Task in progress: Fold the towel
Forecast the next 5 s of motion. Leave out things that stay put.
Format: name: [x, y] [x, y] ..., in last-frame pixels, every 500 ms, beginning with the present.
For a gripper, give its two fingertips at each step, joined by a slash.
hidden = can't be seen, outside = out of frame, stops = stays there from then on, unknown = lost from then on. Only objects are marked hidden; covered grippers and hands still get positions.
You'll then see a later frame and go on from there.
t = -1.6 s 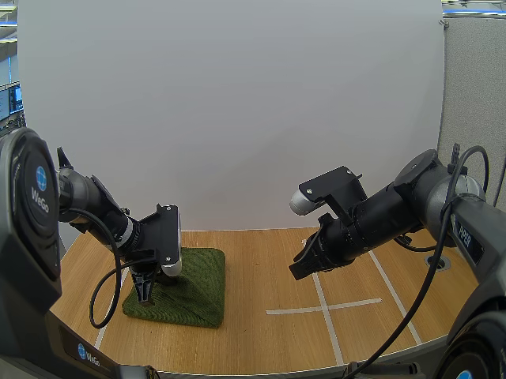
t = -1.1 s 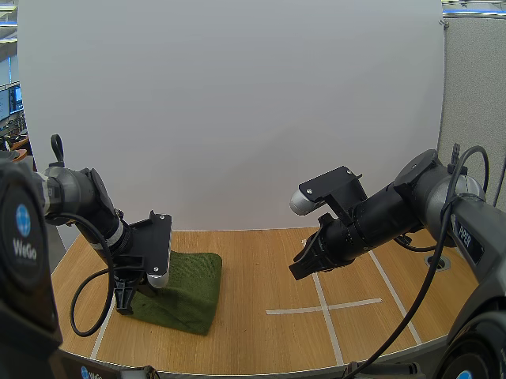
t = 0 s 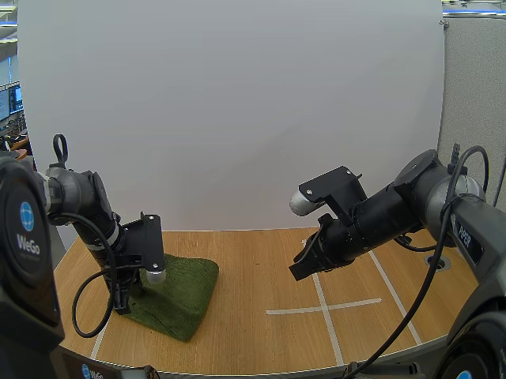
green towel: [168, 294] [164, 291] [159, 288] [157, 287] stops
robot's left gripper: [136, 290]/[136, 291] [131, 259]/[132, 260] [119, 250]/[119, 251] [118, 279]/[118, 279] [118, 277]/[122, 290] [120, 241]/[127, 260] [131, 253]/[131, 253] [134, 257]/[134, 257] stops
robot's right gripper: [298, 262]/[298, 262] [297, 262]/[297, 262] [297, 261]/[297, 261] [298, 262]/[298, 262] [298, 263]/[298, 263] [288, 250]/[288, 250] [258, 233]/[258, 233] [214, 264]/[214, 264] [197, 270]/[214, 278] [186, 278]/[208, 291] [180, 274]/[199, 289]

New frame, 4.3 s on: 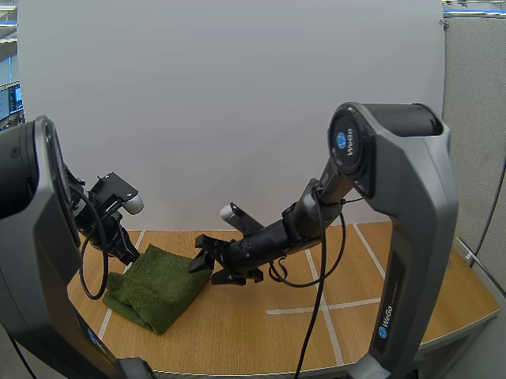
green towel: [157, 288] [155, 288] [168, 289] [220, 289] [267, 288] stops
robot's left gripper: [135, 255]/[136, 256] [135, 255]/[136, 256] [135, 255]/[136, 256] [135, 255]/[136, 256] [139, 251]/[140, 251] [140, 250]/[140, 250] [146, 247]/[146, 247] [222, 245]/[222, 245] [251, 277]/[251, 277] [232, 320]/[232, 320] [241, 279]/[241, 279]
robot's right gripper: [188, 271]/[210, 284] [182, 274]/[202, 290] [190, 280]/[193, 282] [234, 272]/[237, 273] [298, 266]/[301, 266] [290, 267]/[314, 271] [294, 245]/[312, 246] [294, 256]/[294, 256] [293, 267]/[293, 267] stops

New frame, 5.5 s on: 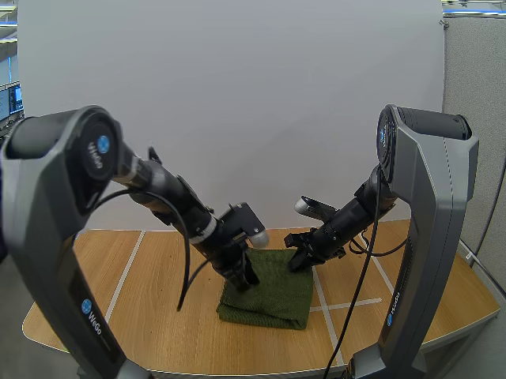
robot's left gripper: [250, 273]/[250, 273] [248, 308]/[248, 308] [246, 310]/[246, 310] [246, 308]/[246, 308] [246, 303]/[246, 303] [236, 315]/[236, 315] [237, 305]/[237, 305] [233, 288]/[233, 288] [230, 289]/[230, 289] [231, 312]/[231, 312] [231, 314]/[231, 314]
robot's right gripper: [292, 268]/[292, 268] [291, 268]/[291, 268] [284, 268]/[284, 268] [277, 271]/[277, 271] [274, 280]/[274, 280] [274, 280]/[274, 280] [275, 262]/[275, 262] [282, 283]/[282, 283] [288, 298]/[288, 298] [293, 317]/[293, 317] [291, 319]/[291, 319]

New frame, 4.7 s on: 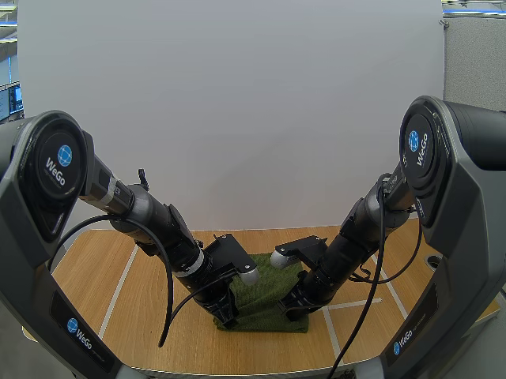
robot's left gripper: [231, 315]/[231, 315] [231, 284]/[231, 284] [228, 236]/[228, 236] [229, 258]/[229, 258] [233, 273]/[233, 273] [232, 271]/[232, 271] [197, 246]/[197, 247] [186, 268]/[206, 276] [194, 288]/[214, 290] [208, 290]/[226, 285] [210, 286]/[228, 280]
robot's right gripper: [291, 320]/[291, 320] [290, 286]/[290, 286] [288, 249]/[288, 249] [287, 257]/[287, 257] [287, 272]/[287, 272] [287, 263]/[287, 263] [296, 215]/[296, 215] [315, 258]/[315, 258] [325, 281]/[325, 281] [320, 292]/[320, 292] [313, 291]/[313, 291]

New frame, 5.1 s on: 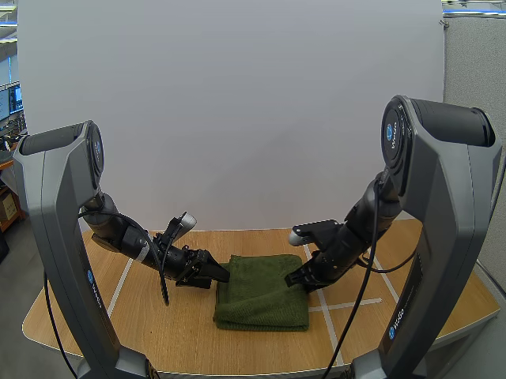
green towel: [262, 293] [261, 293] [262, 293] [263, 291] [241, 275] [201, 259] [159, 250] [118, 240] [106, 241] [97, 248] [93, 251]
robot's left gripper: [210, 285]/[228, 279] [216, 287]/[234, 281] [232, 291]/[250, 287] [239, 290]/[250, 288] [238, 279]/[240, 278] [183, 245]/[186, 245] [127, 224]/[130, 225] [104, 220]/[107, 220] [87, 222]/[89, 224] [72, 230]/[74, 231] [63, 236]/[65, 237]
robot's right gripper: [306, 293]/[306, 293] [304, 293]/[304, 293] [303, 293]/[303, 293] [303, 294]/[303, 294] [300, 276]/[300, 276] [305, 249]/[305, 249] [305, 249]/[305, 249] [305, 250]/[305, 250] stops

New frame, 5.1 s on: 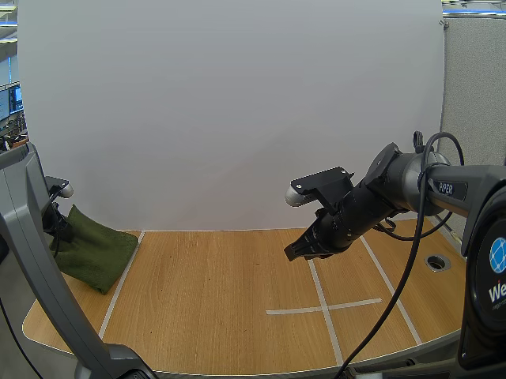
robot's left gripper: [64, 237]/[67, 238] [68, 240]/[70, 241] [59, 239]/[62, 240] [59, 237]/[64, 238] [47, 219]/[67, 224] [43, 163]/[64, 167] [68, 146]/[68, 146] [70, 150]/[70, 150] [72, 139]/[72, 139] [71, 130]/[71, 130] [73, 139]/[73, 139]
robot's right gripper: [305, 253]/[305, 253] [306, 253]/[306, 253] [306, 253]/[306, 253] [306, 254]/[306, 254] [306, 254]/[306, 254] [304, 231]/[304, 231] [324, 193]/[324, 193] [349, 169]/[349, 169] [374, 174]/[374, 174] [363, 176]/[363, 176] [350, 177]/[350, 177]

